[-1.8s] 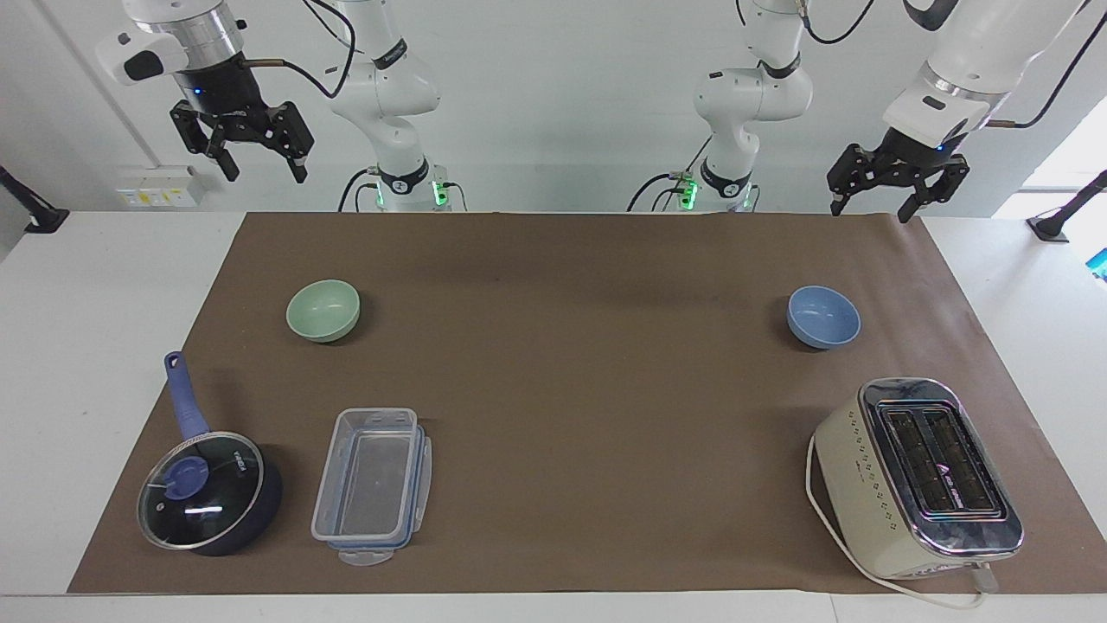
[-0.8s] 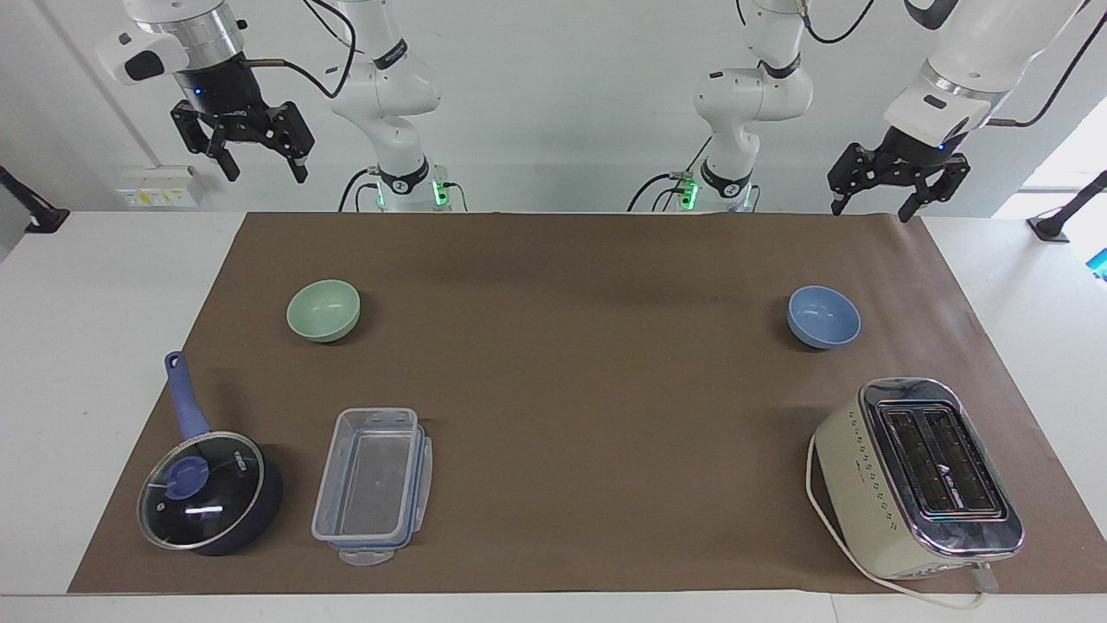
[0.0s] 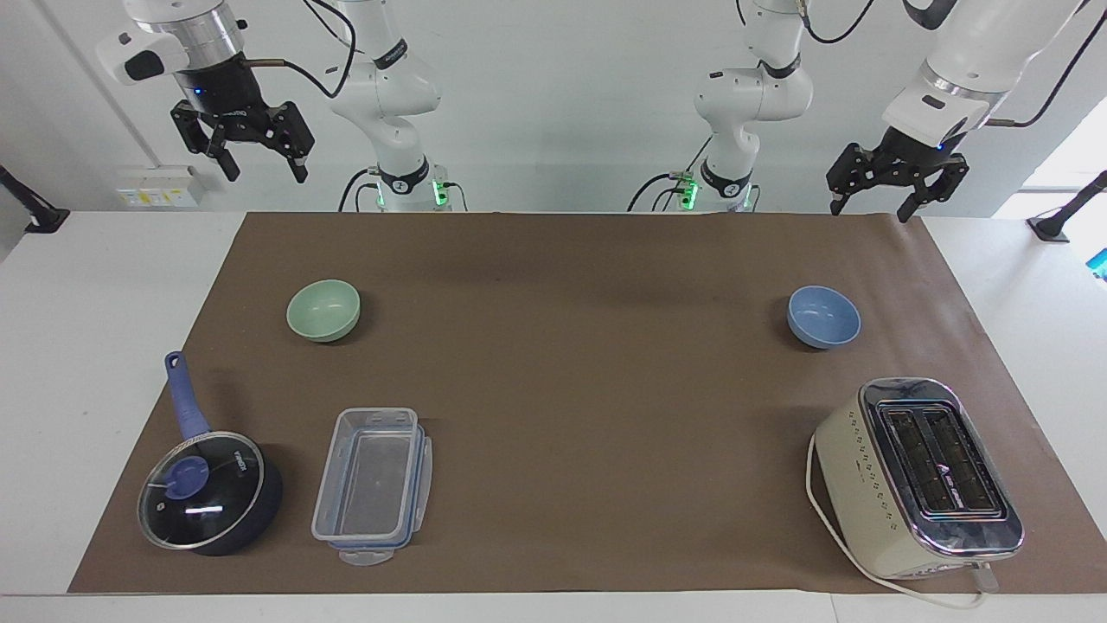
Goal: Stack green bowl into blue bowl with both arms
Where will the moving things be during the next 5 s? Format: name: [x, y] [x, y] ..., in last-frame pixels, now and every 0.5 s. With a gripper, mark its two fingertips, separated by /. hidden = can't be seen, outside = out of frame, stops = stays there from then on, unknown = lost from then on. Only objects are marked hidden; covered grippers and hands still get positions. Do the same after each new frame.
blue bowl: [823, 317] [823, 317] [823, 317] [823, 317] [823, 317] [823, 317] [823, 317] [822, 315] [794, 310] [741, 305] [668, 300]
robot's left gripper: [839, 211]/[901, 217] [838, 211]/[901, 217] [861, 229]/[922, 233] [884, 264]/[937, 269] [865, 307]/[910, 313] [842, 322]/[880, 328] [834, 326]/[867, 331] [841, 324]/[843, 324] [834, 317]/[836, 318] [723, 312]/[725, 312] [633, 302]/[635, 303]

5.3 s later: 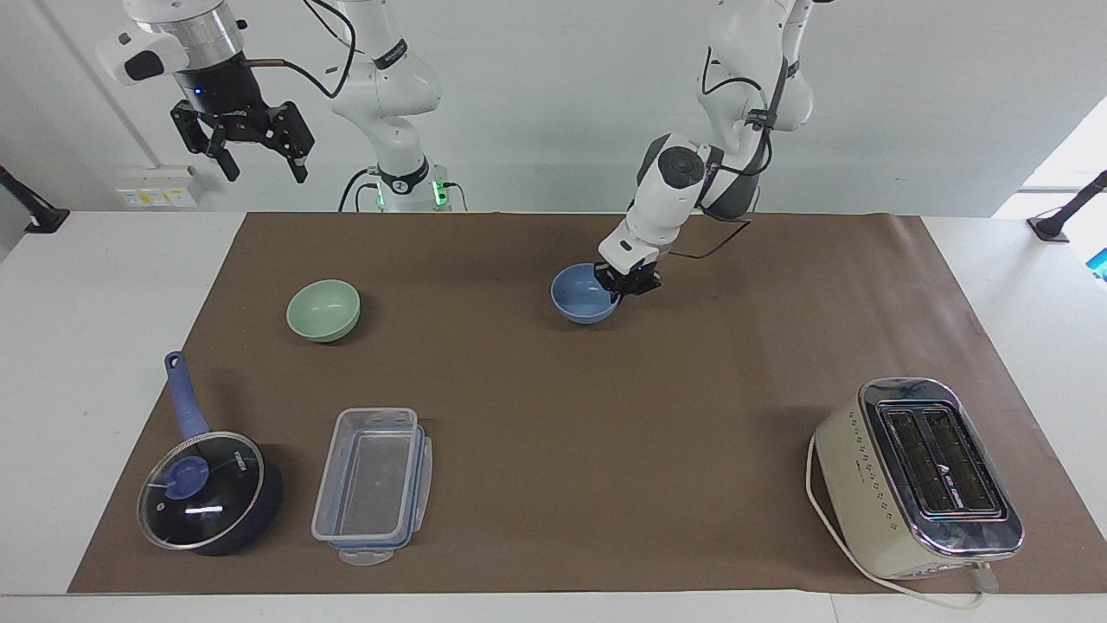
green bowl: [323, 310] [323, 310] [323, 310] [323, 310] [323, 310] [323, 310] [323, 310] [323, 310] [323, 310] [323, 306] [322, 287]
robot's left gripper: [613, 303]/[615, 303] [611, 305]/[621, 307] [621, 303]/[667, 308] [734, 269]/[788, 275] [813, 235]/[875, 240] [813, 235]/[875, 240] [812, 234]/[874, 239] [807, 225]/[868, 231] stops
robot's right gripper: [237, 177]/[300, 179] [237, 177]/[300, 179] [237, 177]/[300, 179] [237, 177]/[300, 179] [235, 176]/[298, 178] [251, 223]/[313, 222] [245, 291]/[298, 280] [264, 317]/[311, 307] [277, 316]/[311, 308] [289, 313]/[291, 313] [287, 297]/[290, 296]

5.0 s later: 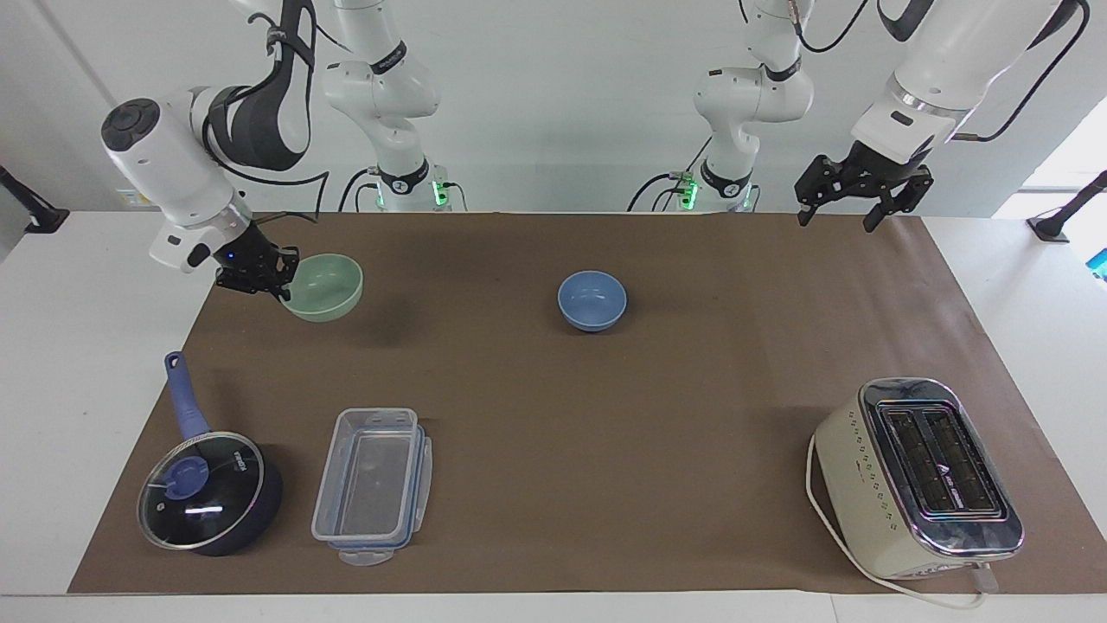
green bowl: [322, 287] [403, 280] [529, 276] [577, 286] [598, 292] stops
robot's right gripper: [285, 297]/[287, 297] [387, 285]/[389, 285] [502, 282]/[504, 281] [559, 290]/[562, 290] [564, 294]/[566, 293] [564, 295]/[566, 295] [560, 300]/[562, 300] [564, 294]/[567, 294] [540, 298]/[576, 296] [459, 283]/[512, 285] [350, 243]/[407, 248]

